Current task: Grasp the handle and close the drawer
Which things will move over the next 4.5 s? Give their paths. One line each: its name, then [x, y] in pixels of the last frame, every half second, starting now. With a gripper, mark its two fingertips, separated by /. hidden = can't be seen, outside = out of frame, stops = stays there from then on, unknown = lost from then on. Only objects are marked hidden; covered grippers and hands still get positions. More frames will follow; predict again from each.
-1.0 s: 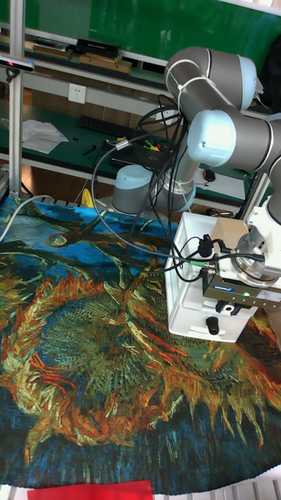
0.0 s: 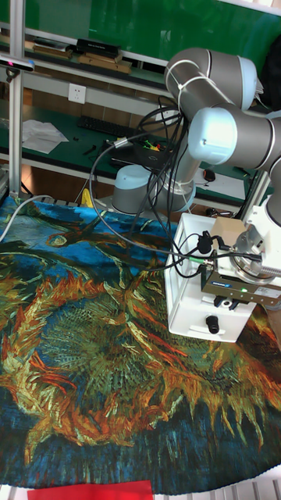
robot gripper: [216, 306]/[231, 309] [214, 306]/[234, 309] [212, 306]/[236, 309] [209, 306]/[239, 308] [209, 308]/[248, 311] [208, 312]/[252, 315] [204, 322]/[238, 325] [204, 339]/[225, 342] [205, 359]/[214, 361] [200, 351]/[208, 353]

